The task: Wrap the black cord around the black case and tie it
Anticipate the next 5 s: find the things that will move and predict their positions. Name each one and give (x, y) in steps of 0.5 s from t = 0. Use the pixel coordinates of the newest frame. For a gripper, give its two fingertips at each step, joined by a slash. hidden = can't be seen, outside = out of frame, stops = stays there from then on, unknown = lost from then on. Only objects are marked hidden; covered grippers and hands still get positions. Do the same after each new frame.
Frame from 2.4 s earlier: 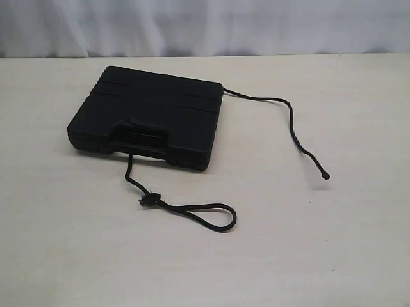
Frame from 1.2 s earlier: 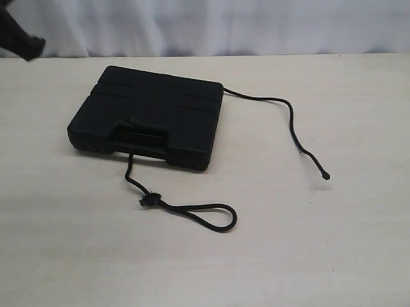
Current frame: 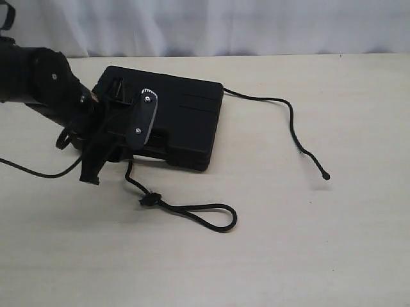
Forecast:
black plastic case: (149, 118) (149, 117) (155, 113) (156, 110) (156, 109) (156, 109) (156, 109) (155, 108) (154, 105) (149, 98) (148, 96)
robot's left gripper: (137, 134)/(130, 158) (142, 146)/(139, 158) (137, 118)/(133, 132) (134, 103)/(131, 117) (134, 102)/(131, 117) (134, 101)/(131, 116) (134, 101)/(131, 116) (134, 100)/(131, 115) (132, 77)/(126, 108) (110, 140)/(91, 173) (157, 219)/(139, 249)
robot's right gripper: outside outside outside outside (229, 107)/(239, 84) (193, 154)/(212, 89) (194, 151)/(207, 92) (190, 132)/(199, 97) (191, 132)/(202, 98) (190, 128)/(203, 96) (190, 127)/(204, 95)

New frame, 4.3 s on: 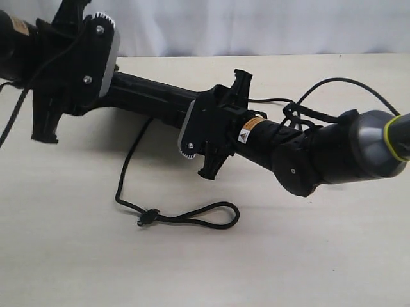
black plastic case: (150, 98) (149, 97) (147, 95) (147, 95) (149, 91) (160, 79) (170, 73) (158, 81) (142, 92) (147, 103) (154, 114)
black cord: (213, 158) (213, 158) (213, 158) (213, 162) (208, 159) (195, 136) (187, 115) (191, 115) (193, 112) (196, 112) (198, 114)
robot's left gripper: (114, 70)/(106, 106) (155, 197)/(136, 230) (162, 214)/(147, 242) (152, 217)/(144, 230) (147, 221)/(144, 226) (92, 156)/(93, 162) (74, 119)/(77, 123) (86, 117)/(90, 121) (100, 112)/(104, 115) (110, 111)/(113, 114) (110, 110)/(114, 113)
robot's right gripper: (190, 129)/(203, 96) (190, 128)/(203, 95) (190, 127)/(204, 95) (190, 126)/(205, 94) (189, 125)/(205, 94) (195, 110)/(221, 85) (201, 111)/(230, 89) (182, 118)/(212, 96) (168, 133)/(195, 105) (160, 165)/(203, 127) (153, 155)/(205, 120)

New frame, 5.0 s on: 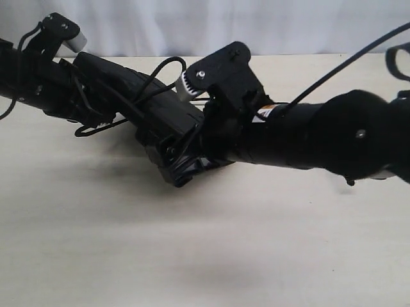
black plastic case: (154, 114) (156, 114) (158, 113) (157, 131) (156, 150) stops
black cord: (199, 114) (199, 114) (200, 114) (205, 118) (210, 122) (211, 121) (211, 120) (212, 119) (212, 120) (210, 122) (202, 122)
robot's left gripper: (110, 110)/(114, 113) (110, 110)/(114, 113) (110, 110)/(114, 113) (87, 90)/(103, 111) (119, 80)/(135, 96) (144, 80)/(155, 90) (147, 72)/(148, 73) (146, 72)/(147, 73) (158, 77)/(159, 78) (159, 84)/(160, 85) (160, 85)/(160, 86)
robot's right gripper: (152, 152)/(205, 118) (155, 63)/(203, 62) (166, 71)/(176, 75) (170, 69)/(173, 69) (168, 72)/(170, 72) (167, 74)/(170, 74) (182, 84)/(195, 81) (263, 67)/(291, 56) (294, 119)/(319, 112) (290, 129)/(311, 123) (284, 126)/(287, 126)

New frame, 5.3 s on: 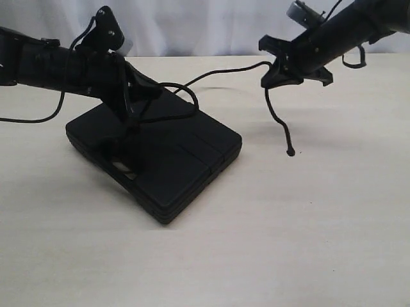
black plastic case: (156, 150) (158, 149) (169, 148) stops
black cord: (190, 110) (183, 107) (183, 110) (179, 110) (181, 109) (173, 113) (172, 115) (176, 117) (181, 120) (184, 122) (185, 120)
robot's left gripper: (160, 91)/(160, 92) (183, 96)/(183, 97) (205, 101)/(205, 103) (195, 86)/(195, 87) (184, 74)/(184, 76) (177, 88)/(178, 90) (179, 90)/(179, 92) (183, 96)/(183, 97) (184, 110)/(184, 111) stops
robot's right gripper: (261, 85)/(263, 86) (239, 62)/(241, 64) (228, 64)/(230, 67) (204, 67)/(205, 69) (197, 77)/(199, 79) (197, 82)/(205, 91) (198, 88)/(212, 103) (201, 75)/(224, 102) (208, 80)/(233, 104) (220, 107)/(253, 126) (190, 135)/(220, 158)

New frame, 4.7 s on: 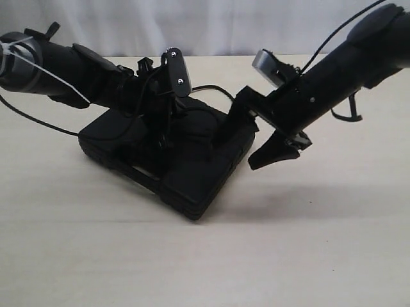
black plastic case: (169, 148) (169, 148) (169, 148) (169, 148) (169, 148) (159, 149) (135, 151) (119, 152) (119, 150) (117, 149) (116, 148)
black cord: (184, 122) (186, 119) (187, 116) (189, 114) (190, 113) (191, 110) (194, 101) (198, 103) (205, 119) (208, 118) (208, 125)
robot's left gripper: (184, 112)/(184, 114) (184, 112)/(184, 114) (176, 82)/(189, 105) (112, 115)/(137, 131) (107, 165)/(140, 165) (118, 175)/(144, 168) (72, 147)/(82, 145) (64, 143)/(74, 142) (63, 142)/(73, 141) stops
robot's right gripper: (215, 144)/(249, 163) (194, 144)/(212, 159) (204, 120)/(206, 121) (226, 48)/(228, 49) (228, 57)/(230, 58) (229, 59)/(230, 61) (308, 20)/(310, 21) (385, 34)/(388, 34) (374, 95)/(377, 95) (402, 123)/(404, 124) (386, 141)/(407, 145)

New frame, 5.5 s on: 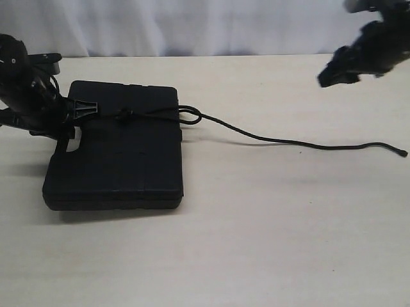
black plastic case: (117, 146) (116, 146) (118, 145) (123, 145) (130, 143) (137, 140) (151, 140) (178, 134) stops
black cord: (210, 127) (210, 127) (215, 123) (221, 121) (226, 120) (231, 120) (241, 122) (256, 116) (257, 118) stops
robot's left gripper: (64, 135)/(74, 134) (63, 135)/(73, 134) (63, 135)/(73, 134) (71, 133)/(80, 132) (77, 138)/(87, 137) (81, 126)/(94, 124) (68, 95)/(95, 94) (32, 91)/(61, 92) (27, 96)/(56, 97) (33, 99)/(33, 99) outside
robot's right gripper: (314, 83)/(337, 76) (205, 127)/(214, 103) (212, 106)/(213, 103) (256, 112)/(258, 110) (258, 113)/(260, 112) (266, 107)/(268, 106) (275, 98)/(277, 97) (281, 89)/(283, 89) (278, 108)/(299, 102) (339, 114)/(342, 114) outside

